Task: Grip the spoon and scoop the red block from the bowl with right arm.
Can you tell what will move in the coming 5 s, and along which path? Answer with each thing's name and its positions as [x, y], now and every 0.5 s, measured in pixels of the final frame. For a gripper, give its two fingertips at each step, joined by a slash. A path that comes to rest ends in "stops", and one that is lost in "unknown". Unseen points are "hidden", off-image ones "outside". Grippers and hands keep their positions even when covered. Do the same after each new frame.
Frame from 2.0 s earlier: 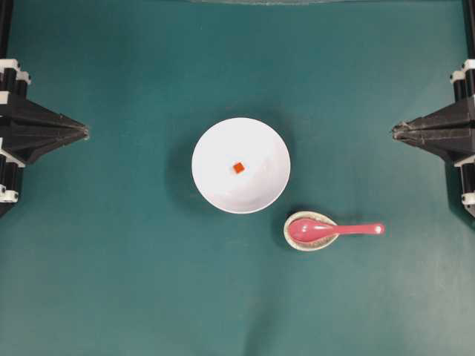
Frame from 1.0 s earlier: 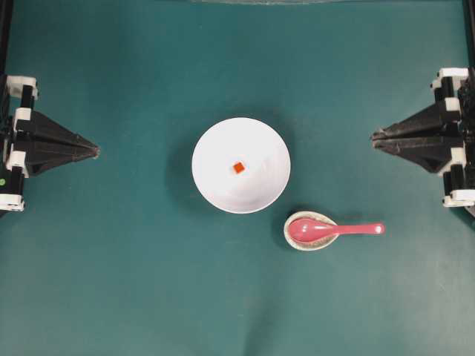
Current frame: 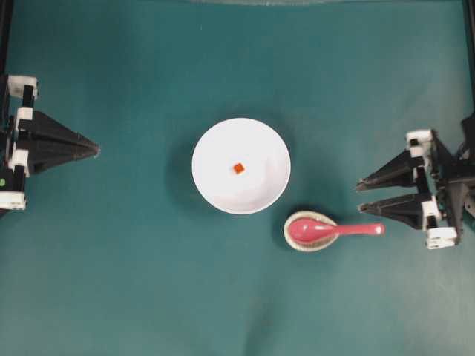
pink-red soup spoon: [334, 230] [334, 230] [334, 230] [334, 230] [334, 230] [334, 230] [334, 229] [335, 229] [335, 216] [317, 183] [300, 150]
robot's right gripper: [367, 217]/[360, 177] [352, 242]/[348, 204] [352, 244]/[350, 207] [353, 247]/[351, 210] [352, 248]/[350, 211] [352, 247]/[350, 211] [352, 242]/[350, 215] [354, 245]/[352, 219] [358, 230]/[356, 203] [355, 176]/[353, 147] [332, 149]/[333, 122]

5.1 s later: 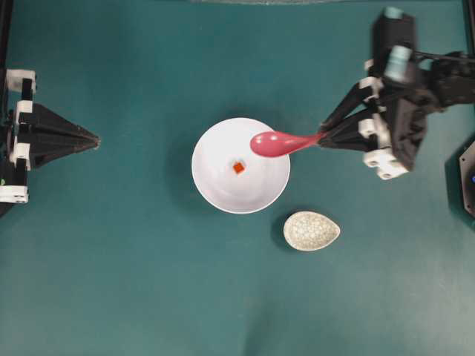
pink-red soup spoon: [295, 142] [276, 146] [275, 166] [276, 168] [258, 163] [242, 156] [249, 157] [263, 153] [273, 145] [268, 137] [258, 132]
small red block: [238, 168] [238, 168] [238, 168] [238, 168] [225, 162] [213, 159] [220, 160] [235, 152] [245, 140] [236, 133] [227, 128]
robot's right gripper: [322, 147]/[324, 121] [294, 151]/[299, 127] [289, 170]/[293, 145] [284, 173]/[288, 148] [270, 168]/[273, 143] [247, 161]/[251, 136] [255, 158]/[261, 133] [269, 160]/[274, 135] [292, 157]/[298, 132] [284, 149]/[290, 123] [277, 143]/[282, 115]

